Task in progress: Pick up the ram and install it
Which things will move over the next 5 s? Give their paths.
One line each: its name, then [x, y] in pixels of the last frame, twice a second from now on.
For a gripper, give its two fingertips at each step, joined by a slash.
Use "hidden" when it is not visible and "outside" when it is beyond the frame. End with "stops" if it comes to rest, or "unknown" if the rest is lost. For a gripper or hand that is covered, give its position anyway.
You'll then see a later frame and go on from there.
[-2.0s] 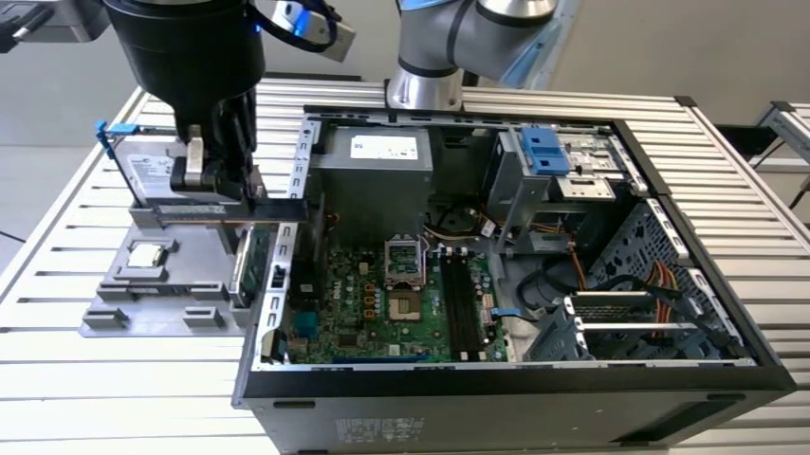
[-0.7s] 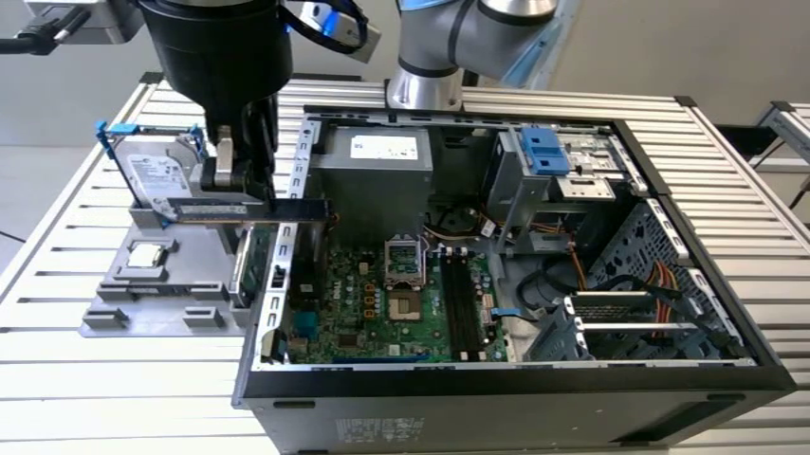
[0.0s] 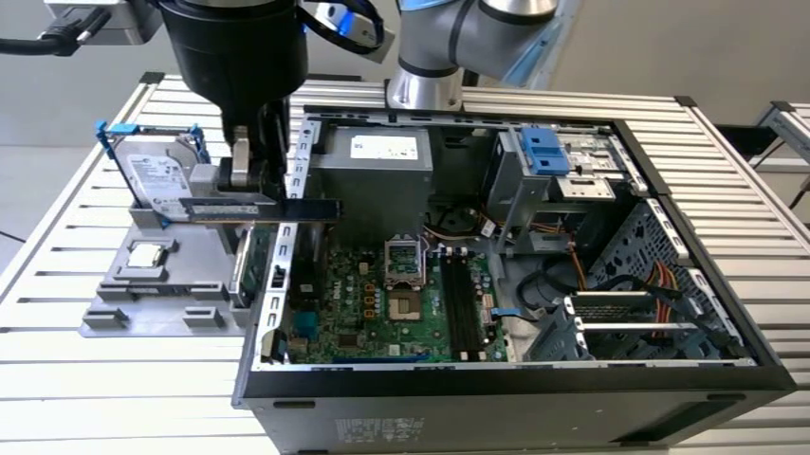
RAM stick: [262, 211] [270, 211] [278, 211] [285, 211] [292, 211] [299, 211] [307, 211] [314, 211] [322, 211] [329, 211] [337, 211]
gripper: [275, 210]/[275, 210] [283, 211]/[283, 211] [291, 211]/[291, 211] [298, 211]/[298, 211] [304, 211]/[304, 211] [311, 211]/[311, 211] [318, 211]/[318, 211] [326, 211]/[326, 211] [333, 211]/[333, 211] [341, 211]/[341, 211] [349, 211]/[349, 211]

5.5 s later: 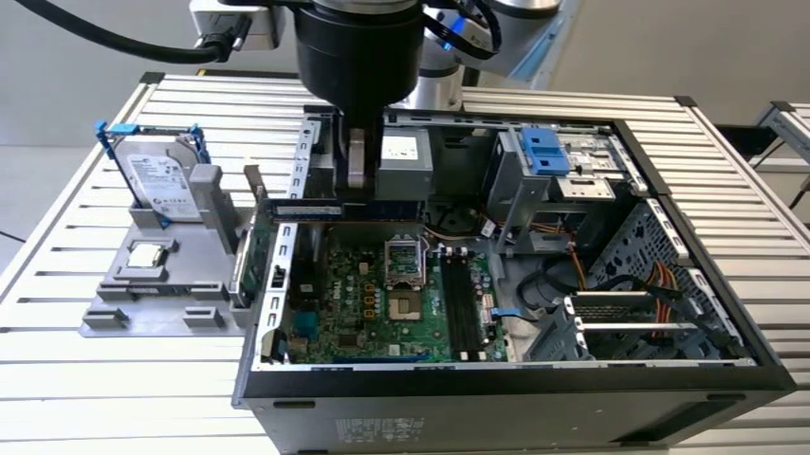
RAM stick: [344, 211] [351, 211] [358, 211] [365, 211] [372, 211] [379, 211] [385, 211] [392, 211] [399, 211] [406, 211] [411, 211]
gripper: [356, 211]/[356, 211] [364, 212]/[364, 212] [370, 212]/[370, 212] [377, 212]/[377, 212] [383, 212]/[383, 212] [390, 212]/[390, 212] [397, 212]/[397, 212] [404, 212]/[404, 212] [408, 212]/[408, 212] [414, 212]/[414, 212] [424, 212]/[424, 212]

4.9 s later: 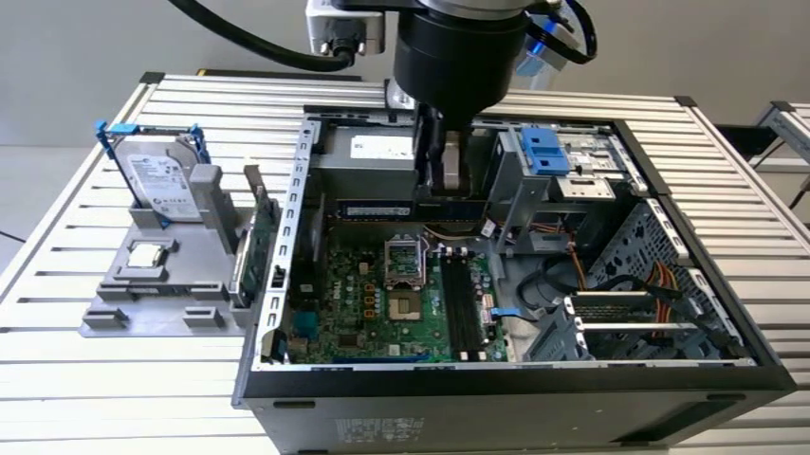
RAM stick: [411, 211] [419, 211] [428, 211] [437, 211] [442, 211] [447, 211] stops
gripper: [422, 212]/[422, 212] [431, 212]/[431, 212] [438, 212]/[438, 212] [446, 213]/[446, 213] [452, 213]/[452, 213] stops

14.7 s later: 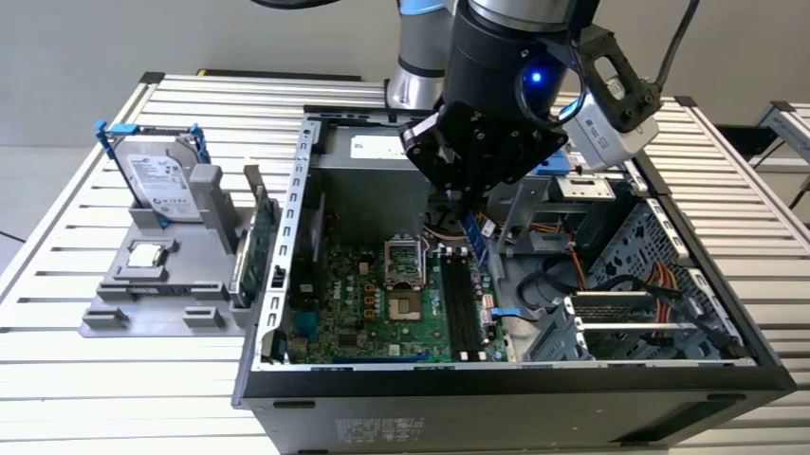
RAM stick: [462, 207] [463, 207] [464, 208] [467, 210] [470, 212] [471, 213] [472, 214] stops

